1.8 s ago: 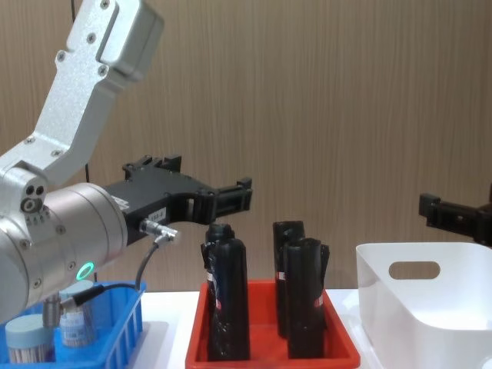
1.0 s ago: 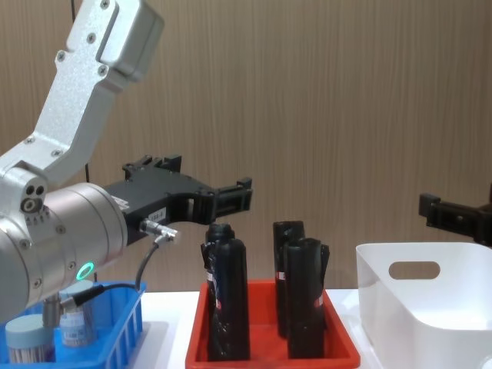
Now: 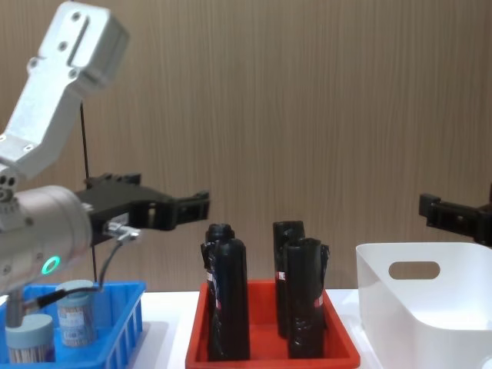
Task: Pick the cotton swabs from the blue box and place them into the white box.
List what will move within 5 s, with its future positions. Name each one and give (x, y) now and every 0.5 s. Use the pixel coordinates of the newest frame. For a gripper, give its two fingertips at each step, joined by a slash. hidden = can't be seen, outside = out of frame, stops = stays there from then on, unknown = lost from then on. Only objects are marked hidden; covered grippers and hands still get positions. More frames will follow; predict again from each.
left gripper: (204, 206)/(136, 186) (151, 234)/(77, 224) (96, 263)/(33, 257) (51, 287)/(0, 284) (54, 297)/(0, 294) (60, 310)/(1, 304) (58, 317)/(1, 310) (52, 320)/(0, 313) (59, 323)/(4, 315) (65, 325)/(6, 317) (62, 330)/(10, 322)

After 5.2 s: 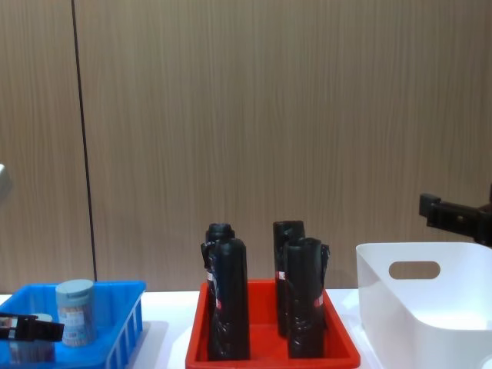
cotton swab jar with blue lid: (32, 351) (31, 350) (38, 335) (58, 292) (91, 252) (133, 228) (182, 222) (231, 230) (267, 240) (280, 243) (293, 246)
left gripper: (61, 332)/(12, 324) (55, 335)/(23, 329) (59, 321)/(28, 314) (78, 278)/(48, 274) (108, 237)/(83, 236) (146, 212)/(126, 212) (191, 204)/(174, 205) (237, 210)/(222, 210) (268, 219)/(256, 218) (281, 222)/(268, 220) (293, 225)/(281, 222)
right gripper: (424, 206)/(490, 194) (424, 206)/(490, 194) (424, 206)/(490, 194) (424, 206)/(490, 194) (424, 206)/(490, 194) (424, 206)/(490, 194) (424, 206)/(490, 194) (424, 206)/(490, 194) (420, 206)/(488, 193) (412, 204)/(478, 190) (403, 203)/(467, 187)

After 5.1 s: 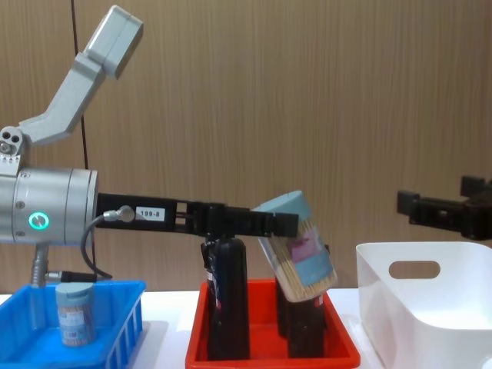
cotton swab jar with blue lid: (296, 247) (297, 247) (298, 247) (298, 247) (298, 247) (298, 247) (298, 247) (296, 246) (297, 244) (312, 242) (354, 238)
left gripper: (296, 225)/(284, 223) (297, 226)/(285, 223) (298, 226)/(285, 223) (298, 226)/(285, 223) (298, 226)/(285, 223) (298, 226)/(285, 223) (298, 226)/(285, 223) (297, 226)/(285, 222) (298, 226)/(280, 221) (300, 228)/(273, 220) (300, 228)/(269, 219)
right gripper: (401, 203)/(465, 187) (379, 219)/(434, 202) (352, 233)/(400, 214) (320, 244)/(364, 224) (288, 254)/(331, 232) (271, 264)/(311, 240) (269, 275)/(304, 250) (271, 273)/(292, 256) (274, 270)/(292, 255) (290, 268)/(308, 254) (332, 263)/(351, 249)

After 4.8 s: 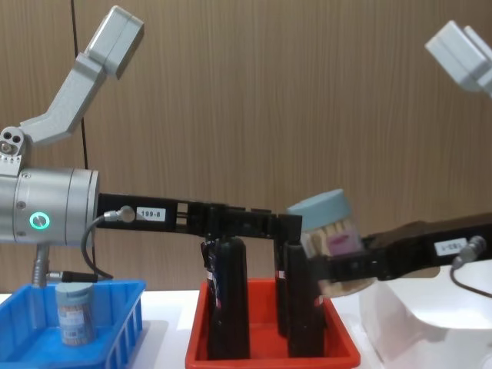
cotton swab jar with blue lid: (332, 244) (387, 230) (416, 229) (440, 229) hidden hidden hidden hidden hidden hidden hidden
left gripper: (300, 228)/(269, 219) (300, 228)/(269, 219) (300, 228)/(269, 219) (300, 228)/(269, 219) (300, 228)/(269, 219) (300, 231)/(268, 222) (301, 244)/(262, 227) (297, 248)/(250, 226) (289, 243)/(236, 218) (277, 230)/(218, 204) (262, 213)/(198, 186)
right gripper: (311, 269)/(329, 254) (364, 254)/(384, 241) (395, 252)/(417, 241) (420, 253)/(447, 242) (423, 271)/(464, 254) (421, 274)/(466, 255) (411, 264)/(461, 245) (409, 243)/(467, 225) (417, 217)/(484, 203) (422, 209)/(490, 197) (424, 206)/(490, 194)

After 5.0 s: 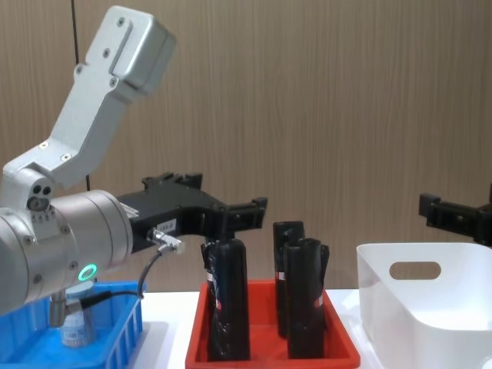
left gripper: (262, 213)/(198, 186) (252, 199)/(183, 174) (247, 194)/(177, 169) stops
right gripper: (424, 206)/(490, 194) (424, 206)/(490, 194) (423, 206)/(490, 194) (414, 210)/(481, 196) (387, 222)/(448, 205) (365, 235)/(419, 215) (350, 249)/(399, 227) (334, 263)/(378, 239) (317, 270)/(359, 245) (305, 273)/(347, 247) (303, 272)/(345, 247)

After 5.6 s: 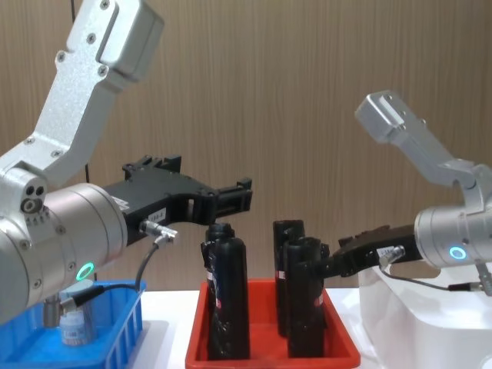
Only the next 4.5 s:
black trash bag roll: (305, 301) (305, 301) (305, 301) (305, 301) (305, 301) (304, 301) (303, 300) (308, 288) (324, 258) (347, 218)
red plastic tray: (271, 332) (271, 332) (271, 332) (271, 332) (271, 332) (271, 332) (271, 332) (271, 332) (282, 332) (285, 331)
black trash bag roll: (229, 303) (229, 303) (229, 303) (229, 303) (229, 303) (229, 303) (229, 303) (229, 303) (239, 304) (242, 304)
right gripper: (300, 271)/(342, 247) (296, 273)/(338, 251) (292, 275)/(334, 254) (291, 276)/(331, 255) (288, 275)/(325, 254) (286, 274)/(315, 255) (285, 271)/(308, 255) (292, 255)/(313, 241) (312, 223)/(333, 211) (340, 183)/(360, 174)

